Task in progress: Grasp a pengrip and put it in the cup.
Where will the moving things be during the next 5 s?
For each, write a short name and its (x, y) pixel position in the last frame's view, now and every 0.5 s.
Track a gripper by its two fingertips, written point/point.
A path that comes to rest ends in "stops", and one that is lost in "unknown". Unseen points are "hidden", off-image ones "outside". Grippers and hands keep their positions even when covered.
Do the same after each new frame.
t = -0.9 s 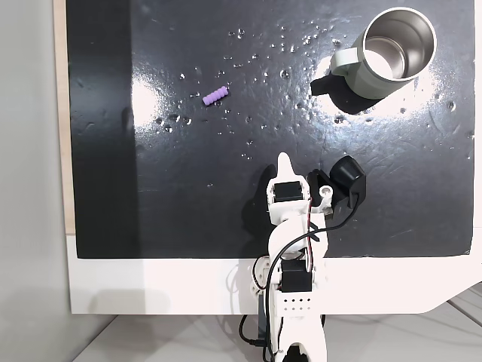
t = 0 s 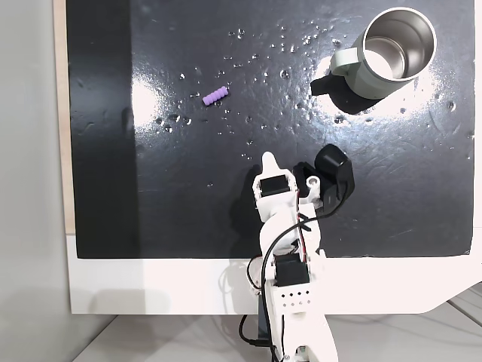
gripper: (273, 153)/(273, 153) (279, 120)/(279, 120) (256, 101)/(256, 101) (247, 93)/(245, 73) (232, 93)/(232, 69) (228, 99)/(228, 75) (215, 104)/(214, 92) (221, 106)/(221, 105) (278, 82)/(278, 81) (406, 75)/(407, 74) (426, 44)/(427, 43)

